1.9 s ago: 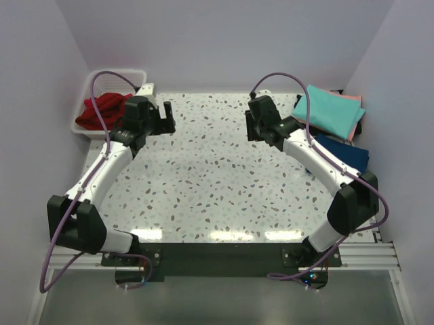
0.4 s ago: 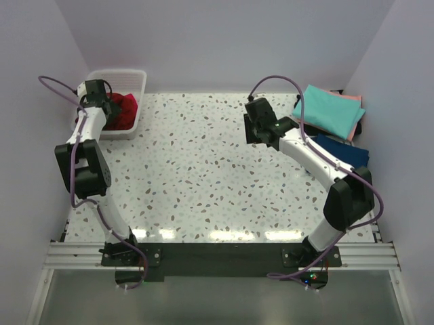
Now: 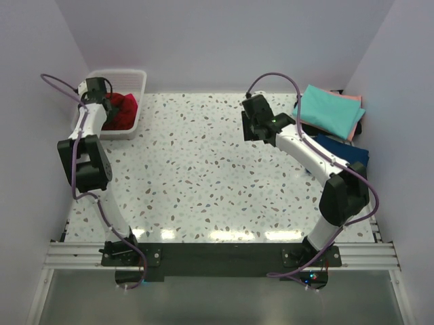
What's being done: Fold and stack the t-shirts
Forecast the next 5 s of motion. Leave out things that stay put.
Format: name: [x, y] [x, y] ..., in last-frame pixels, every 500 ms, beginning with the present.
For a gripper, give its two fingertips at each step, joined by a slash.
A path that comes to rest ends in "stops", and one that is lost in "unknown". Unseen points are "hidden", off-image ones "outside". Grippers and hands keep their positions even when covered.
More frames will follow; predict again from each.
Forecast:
dark red t-shirt: [106, 112] [115, 105] [153, 86] [184, 112] [212, 162] [229, 194] [226, 194] [224, 192] [223, 191] [232, 171] [235, 161]
robot's left gripper: [111, 118]/[111, 118] [109, 69]/[109, 69] [166, 17]/[166, 17] [194, 7]/[194, 7] [209, 77]/[209, 77] [188, 147]/[188, 147] [165, 152]/[165, 152] [163, 141]/[163, 141] [160, 145]/[160, 145] [156, 157]/[156, 157] [153, 169]/[168, 162]
robot's right gripper: [250, 134]/[259, 133] [252, 132]/[261, 131] [266, 124]/[276, 125] [289, 125]/[299, 128] [292, 136]/[303, 139] [270, 150]/[281, 151] [244, 179]/[254, 178] [244, 204]/[253, 202] [247, 200]/[256, 198] [261, 159]/[270, 159] [267, 139]/[276, 139]

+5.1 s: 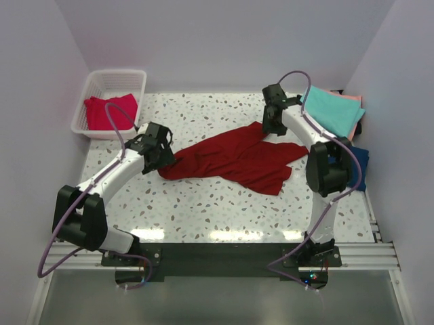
robot's left gripper: [152, 169]/[169, 162] [177, 163]/[190, 160] [186, 164]/[199, 163] [181, 158]/[181, 158] [171, 146]/[179, 144] [175, 153]/[185, 151] stops
robot's right gripper: [268, 134]/[277, 134] [264, 136]/[273, 136] [260, 140]/[270, 140] [260, 140]/[270, 140] [259, 140]/[268, 141] [259, 141]/[268, 142] stops

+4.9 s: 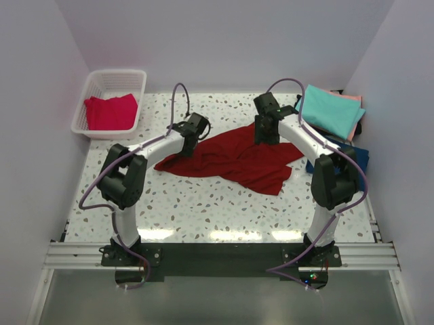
robot's left gripper: [174, 151]/[182, 153] [177, 151]/[179, 152] [172, 142]/[172, 142] [158, 128]/[158, 128] [149, 124]/[149, 124] [142, 127]/[142, 127] stops
robot's right gripper: [259, 144]/[268, 144] [259, 144]/[267, 144] [262, 144]/[272, 145] [268, 142]/[278, 143] [271, 161]/[281, 162] [279, 161]/[288, 164] [276, 160]/[285, 163] [272, 165]/[281, 168] [264, 170]/[274, 171] [265, 177]/[275, 178] [268, 169]/[278, 169]

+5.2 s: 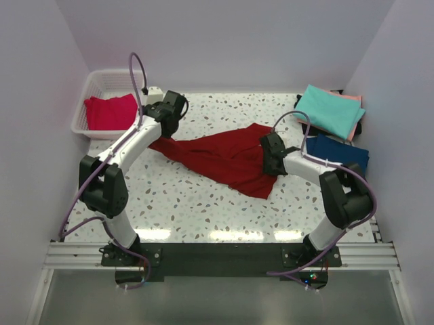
dark red t-shirt: [228, 158] [228, 158] [229, 153] [231, 140] [228, 108] [207, 89] [207, 86] [207, 82] [203, 74] [192, 81] [201, 117]
robot's left gripper: [140, 130]/[140, 130] [141, 130]/[141, 130] [141, 130]/[141, 130] [142, 109]/[142, 109] [125, 61]/[125, 61] [66, 20]/[66, 20] [54, 2]/[54, 2] outside outside outside outside
robot's right gripper: [269, 170]/[279, 171] [271, 171]/[272, 171] [278, 164]/[278, 164] [286, 129]/[286, 129] [316, 70]/[316, 70] [346, 47]/[346, 47] [355, 43]/[355, 43] [315, 47]/[315, 47] [326, 40]/[326, 40] [360, 42]/[360, 42] [327, 38]/[327, 38]

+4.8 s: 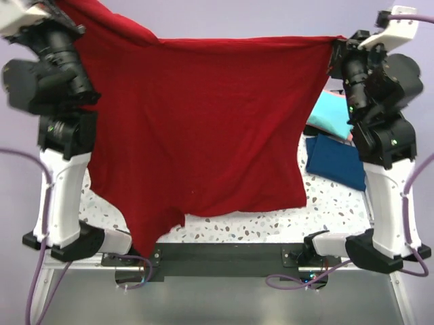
dark red t-shirt: [197, 122] [211, 105] [210, 52] [217, 113] [216, 145] [216, 155] [216, 160] stops
robot's left gripper: outside outside outside [159, 109]/[159, 109] [151, 191]/[151, 191] [150, 203]/[150, 203] [149, 217]/[149, 217] [144, 219]/[151, 217] [148, 204]/[160, 201] [158, 192]/[171, 189] [154, 206]/[161, 205]
robot's right gripper: [339, 38]/[339, 38] [306, 37]/[306, 37] [321, 37]/[322, 37] [292, 132]/[292, 132] [281, 195]/[281, 195] [285, 214]/[285, 214] [286, 220]/[286, 220] [283, 199]/[296, 203] [273, 187]/[285, 190] [267, 191]/[279, 193] [269, 193]/[279, 195]

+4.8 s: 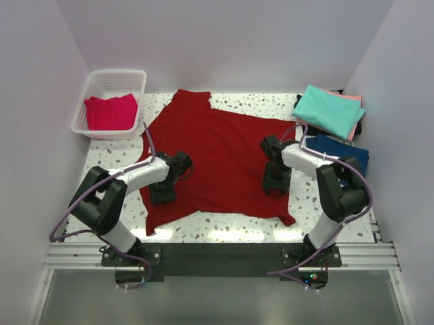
robot's left gripper: [154, 204]/[163, 202] [155, 209]/[159, 208] [153, 209]/[158, 209] [159, 197]/[163, 196] [156, 209]/[160, 209] [153, 217]/[156, 216] [150, 208]/[153, 208] [155, 189]/[159, 187] [156, 190]/[159, 189] [152, 190]/[154, 189] [152, 190]/[154, 188]
robot's right gripper: [268, 193]/[279, 195] [279, 186]/[289, 189] [285, 179]/[295, 181] [271, 176]/[282, 178] [253, 195]/[264, 195] [247, 205]/[258, 203] [245, 208]/[256, 206] [204, 199]/[213, 193] [191, 213]/[196, 208] [181, 211]/[186, 206] [183, 211]/[187, 206]

